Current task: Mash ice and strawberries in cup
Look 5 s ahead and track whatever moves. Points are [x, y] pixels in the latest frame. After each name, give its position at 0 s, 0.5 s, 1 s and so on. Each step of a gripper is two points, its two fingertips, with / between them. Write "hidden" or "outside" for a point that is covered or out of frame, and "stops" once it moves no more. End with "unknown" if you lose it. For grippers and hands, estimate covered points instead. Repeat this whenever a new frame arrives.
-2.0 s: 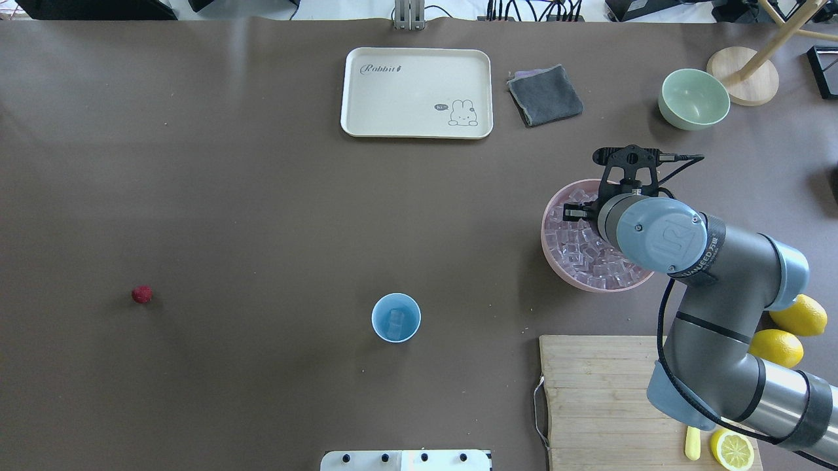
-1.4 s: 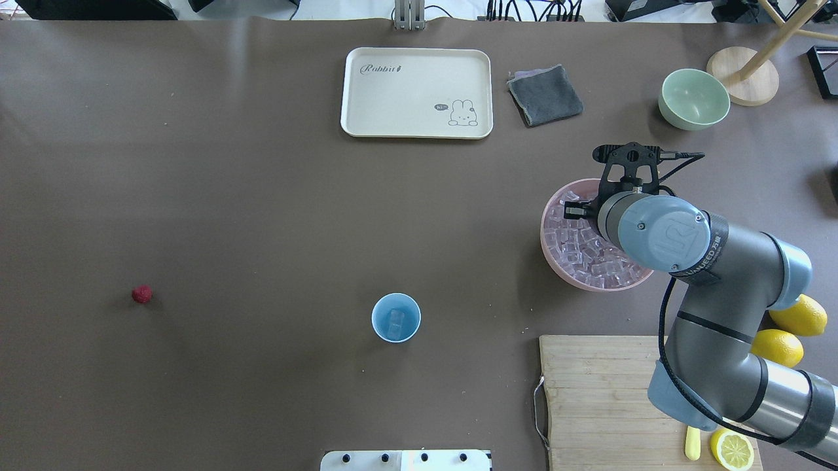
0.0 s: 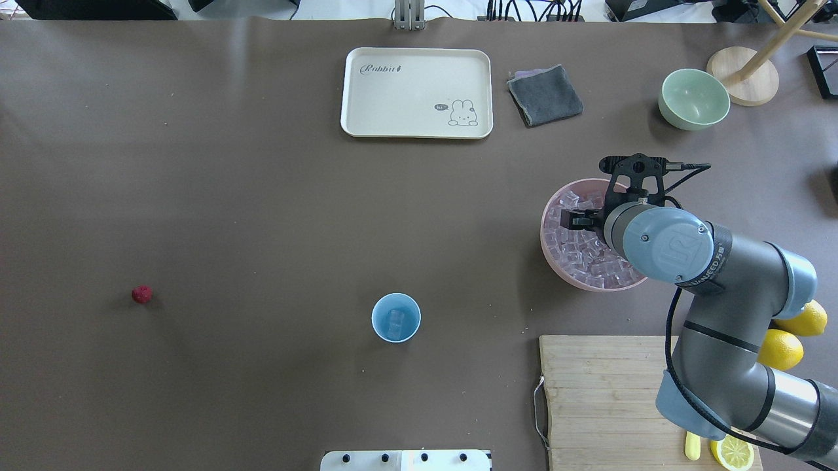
clear ice cube: [572, 243] [572, 243] [572, 243] [571, 233] [545, 206] [490, 210] [435, 254] [406, 296] [393, 310] [390, 321] hidden
robot's right gripper: [576, 216]/[626, 218] [575, 234]/[624, 236] [587, 238]/[602, 238] [586, 228]/[601, 228] [562, 196]/[578, 197] [503, 191]/[519, 191] [446, 238]/[463, 235] [422, 264]/[438, 260] [409, 276]/[424, 270] [406, 288]/[421, 282] [401, 301]/[415, 294]

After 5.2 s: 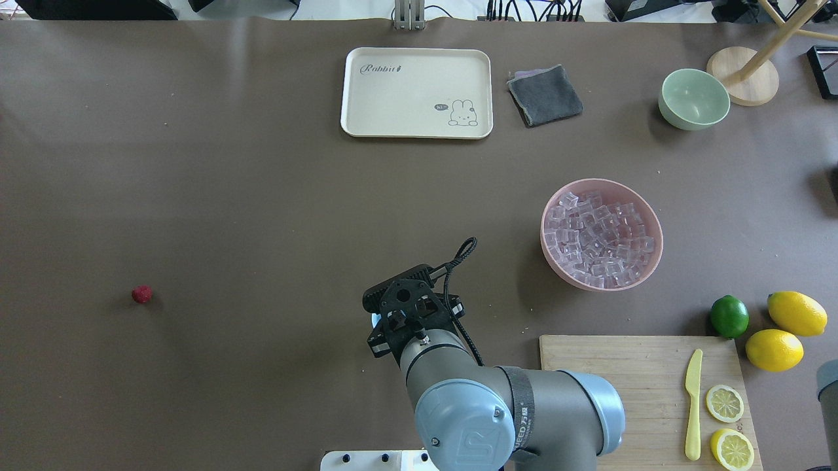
robot's left gripper: outside outside outside outside outside outside [27, 52]/[69, 65] [107, 121]/[145, 136] [126, 186]/[163, 201] [136, 228]/[172, 247] [128, 252]/[161, 275]
robot's right gripper: [397, 305]/[412, 298] [394, 307]/[409, 300] [375, 311]/[411, 293] [375, 292]/[426, 266] [406, 222]/[458, 201] [481, 129]/[534, 115] [604, 80]/[658, 74] [698, 72]/[754, 72] [728, 71]/[786, 72] [740, 74]/[798, 74] [750, 75]/[810, 76]

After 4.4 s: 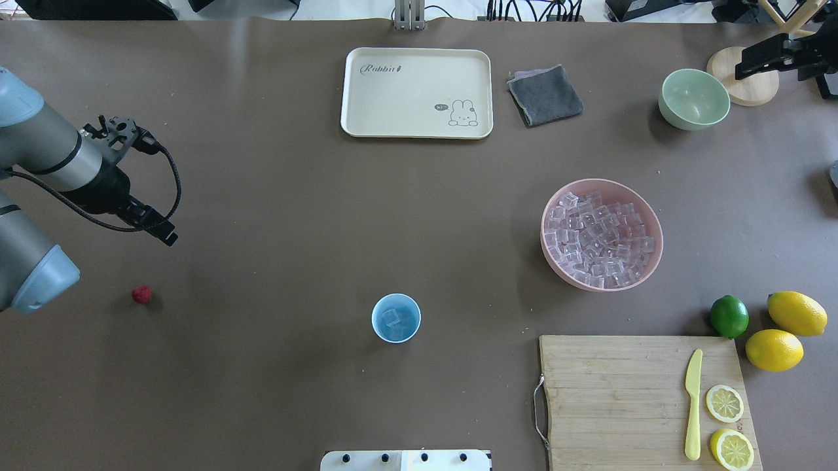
red strawberry: [141, 294] [141, 294] [141, 294] hidden hidden hidden hidden hidden hidden hidden [216, 190]
robot's left gripper: [136, 220]/[172, 239] [126, 248]/[160, 270] [131, 263]/[161, 288] [130, 277]/[156, 301] [135, 280]/[159, 303] [137, 283]/[158, 303] [135, 282]/[155, 302] [139, 287]/[149, 297] [131, 275]/[141, 285] [155, 228]/[165, 239] [196, 193]/[206, 205]
robot's right gripper: [739, 73]/[797, 74] [748, 74]/[808, 75] [754, 78]/[814, 78] [757, 78]/[818, 78] [758, 80]/[819, 81] [758, 81]/[818, 81] [758, 80]/[818, 80] [759, 80]/[819, 81] [764, 88]/[823, 88] [764, 99]/[822, 100] [756, 107]/[812, 108]

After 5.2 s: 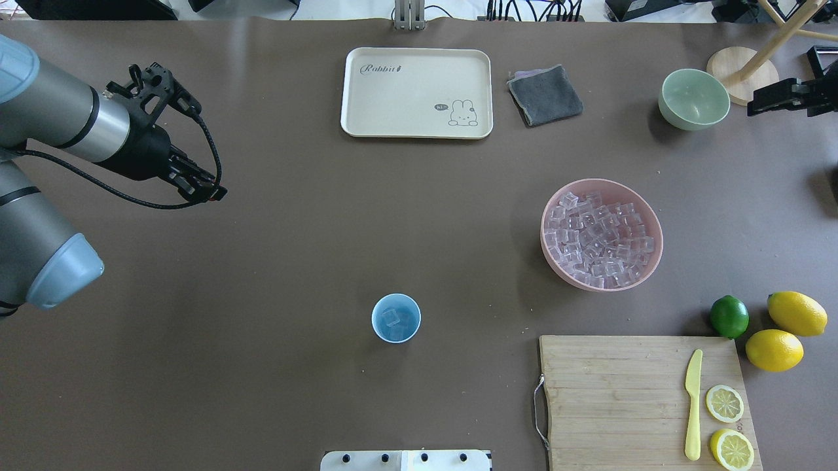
red strawberry: [216, 190] [257, 190] [309, 229] [367, 289] [386, 303] [399, 311] [401, 316] [404, 320] stops
robot's left gripper: [212, 184]/[222, 195] [251, 181]/[261, 193] [306, 224]/[315, 236] [367, 285]/[376, 299] [397, 305]/[406, 320] [397, 302]/[406, 315] [395, 297]/[405, 311] [384, 271]/[408, 304] [305, 188]/[335, 219] [91, 116]/[123, 129] outside
robot's right gripper: [751, 110]/[806, 110] [735, 120]/[789, 119] [739, 125]/[794, 125] [743, 123]/[799, 122] [747, 123]/[802, 122] [748, 125]/[804, 124] [748, 125]/[804, 124] [748, 125]/[804, 124] [740, 123]/[796, 121] [698, 141]/[750, 135] [712, 136]/[763, 124]

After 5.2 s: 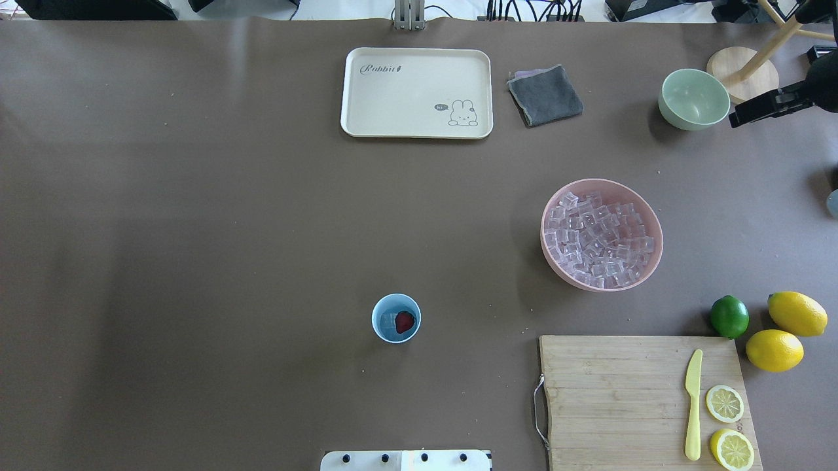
robot's right gripper: [735, 121]/[788, 107] [779, 99]/[834, 83] [782, 99]/[837, 82] [786, 94]/outside [788, 94]/outside [793, 94]/outside [797, 92]/outside [799, 93]/outside [801, 93]/outside stops

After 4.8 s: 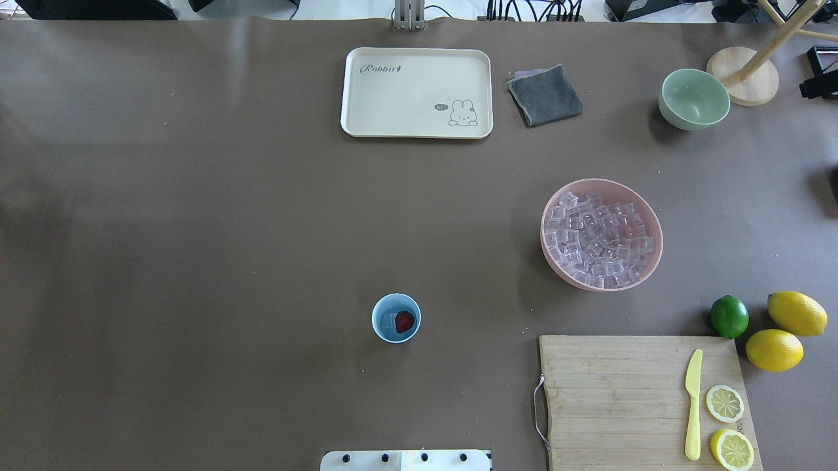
steel muddler with black tip: hidden hidden hidden hidden hidden hidden hidden [106, 48] [231, 76] [308, 154] [345, 206]
robot's left gripper: outside outside outside outside outside outside outside/[0, 11] outside [239, 18]/[248, 26] [322, 112]/[326, 121] [363, 167]/[364, 179]
robot's right gripper: [805, 91]/outside [803, 89]/outside [802, 90]/outside [800, 92]/outside [796, 95]/outside [793, 97]/outside [806, 99]/outside outside outside outside outside

